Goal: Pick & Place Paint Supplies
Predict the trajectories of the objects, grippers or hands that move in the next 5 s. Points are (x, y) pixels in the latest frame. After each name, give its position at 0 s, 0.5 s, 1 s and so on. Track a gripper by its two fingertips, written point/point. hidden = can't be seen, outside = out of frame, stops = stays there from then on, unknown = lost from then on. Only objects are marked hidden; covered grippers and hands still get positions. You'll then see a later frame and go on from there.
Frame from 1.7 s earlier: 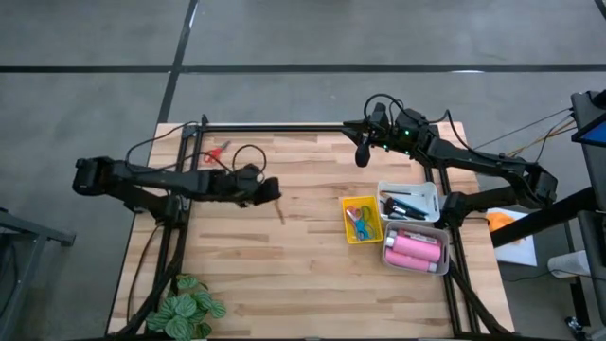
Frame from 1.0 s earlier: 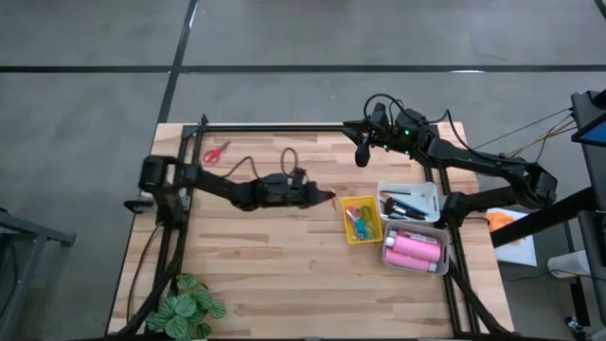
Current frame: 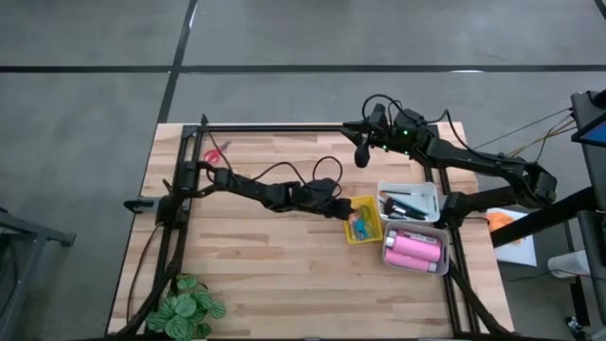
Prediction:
robot's left gripper: (353, 211)/(354, 211) (351, 211)/(352, 211) (351, 210)/(353, 210) (337, 199)/(339, 199) (292, 184)/(295, 185) (245, 168)/(249, 169) (225, 154)/(229, 155) (212, 170)/(216, 169) (218, 161)/(221, 160) (212, 158)/(215, 157) (214, 158)/(217, 156)

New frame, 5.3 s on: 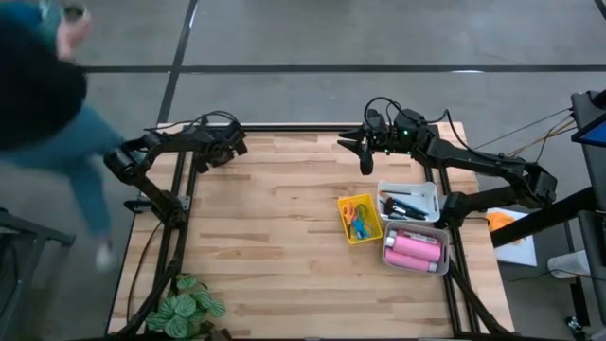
red scissors: hidden hidden (239, 183) (244, 191) (244, 192) (246, 193) (248, 193) (251, 193) (252, 193) (252, 193) (262, 188)
robot's left gripper: (223, 160)/(226, 159) (233, 166)/(236, 165) (248, 182)/(252, 182) (255, 194)/(258, 195) (255, 195)/(259, 195) (256, 197)/(259, 198) (254, 197)/(258, 197) (249, 201)/(253, 201) stops

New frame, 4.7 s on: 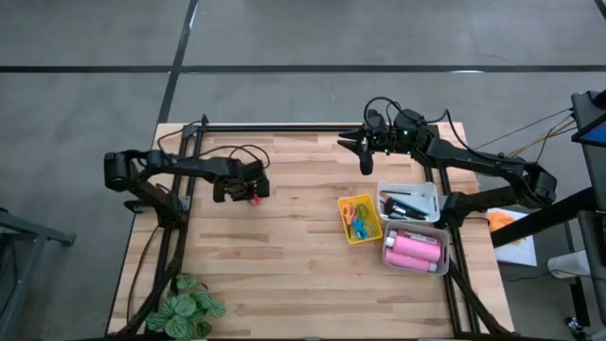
red scissors: (253, 193) (268, 184) (284, 177) (305, 181) (328, 197) (357, 210) (354, 219) (355, 222) stops
robot's left gripper: (249, 198)/(250, 198) (255, 196)/(255, 196) (282, 182)/(282, 182) (300, 187)/(300, 187) (323, 202)/(323, 202) (351, 216)/(351, 216) (346, 220)/(346, 220) (345, 221)/(346, 221) (344, 221)/(347, 221) (352, 213)/(354, 213) (353, 202)/(353, 202)

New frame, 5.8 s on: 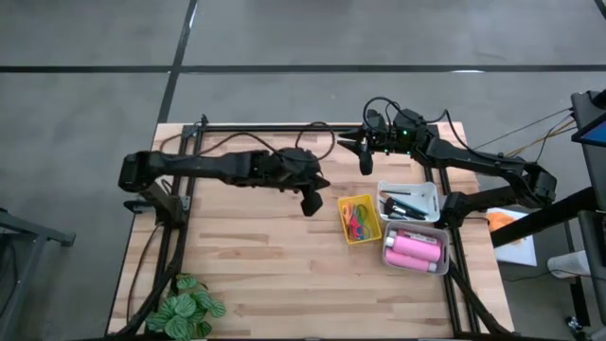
robot's left gripper: (329, 184)/(329, 184) (300, 177)/(300, 177) (252, 178)/(252, 178) (233, 182)/(233, 182) (232, 186)/(232, 186) (236, 189)/(236, 189) (240, 193)/(240, 193) stops
robot's right gripper: (337, 142)/(338, 136) (337, 142)/(338, 136) (337, 142)/(338, 136) (337, 142)/(338, 136) (337, 142)/(338, 136) (337, 142)/(338, 136) (337, 142)/(338, 136) (337, 142)/(338, 136) (337, 142)/(338, 136) (336, 146)/(337, 141) (359, 150)/(360, 144)

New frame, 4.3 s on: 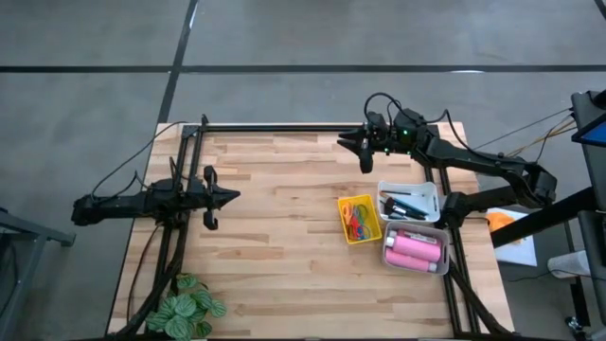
robot's right gripper: (337, 141)/(338, 136) (345, 148)/(346, 143) (374, 162)/(375, 156) (390, 170)/(390, 164) (396, 176)/(395, 171) (388, 185)/(388, 180) stops

